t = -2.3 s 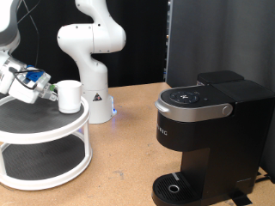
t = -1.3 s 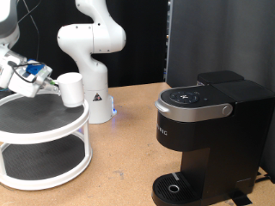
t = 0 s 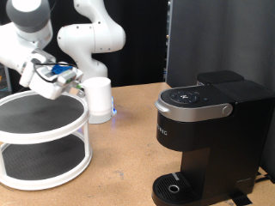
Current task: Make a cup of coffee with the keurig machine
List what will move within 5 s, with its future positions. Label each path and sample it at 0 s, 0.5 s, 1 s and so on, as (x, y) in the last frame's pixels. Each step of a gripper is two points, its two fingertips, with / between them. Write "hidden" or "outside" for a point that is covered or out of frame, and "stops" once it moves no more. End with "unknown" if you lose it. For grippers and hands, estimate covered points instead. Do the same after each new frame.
white mug with green tape on handle: (98, 97) (115, 101) (121, 107) (124, 122) (128, 139) (133, 149) (143, 154) (153, 155) (164, 157) (171, 164) (173, 171)
robot gripper: (83, 94)/(85, 91) (100, 98)/(102, 95) (106, 104)/(108, 100) (110, 119)/(111, 115) (114, 135)/(115, 131) (119, 145)/(121, 142) (128, 150)/(130, 146) (139, 151)/(141, 147) (149, 153)/(151, 149) (156, 159)/(158, 156) (159, 167)/(161, 164)

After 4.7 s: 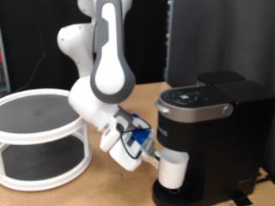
white mug with green tape on handle: (172, 169) (174, 173) (174, 176) stops
robot gripper: (158, 164)/(160, 160) (159, 170)/(162, 166) (157, 174)/(161, 160) (149, 166)/(153, 147) (134, 153)/(140, 134) (130, 144)/(136, 126) (130, 124)/(135, 108) (129, 97)/(135, 83) (120, 68)/(128, 57) (123, 67)/(124, 58) (134, 73)/(127, 64)

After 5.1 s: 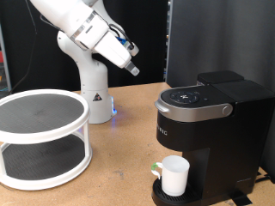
robot gripper: (137, 74)/(128, 66) (142, 72)/(124, 68) (152, 66)/(128, 60) (160, 67)/(134, 60) (179, 64)/(152, 57) (194, 64)/(167, 56) (204, 77)/(174, 65) (200, 88)/(180, 79) (188, 91)/(182, 89) (183, 92)/(179, 91) (183, 94)/(179, 93)

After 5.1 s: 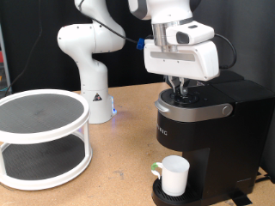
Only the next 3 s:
robot gripper: (183, 94)/(179, 93) (184, 98)/(180, 97) (183, 100)/(179, 98) (179, 100)/(175, 98) (180, 99)/(176, 97) stops

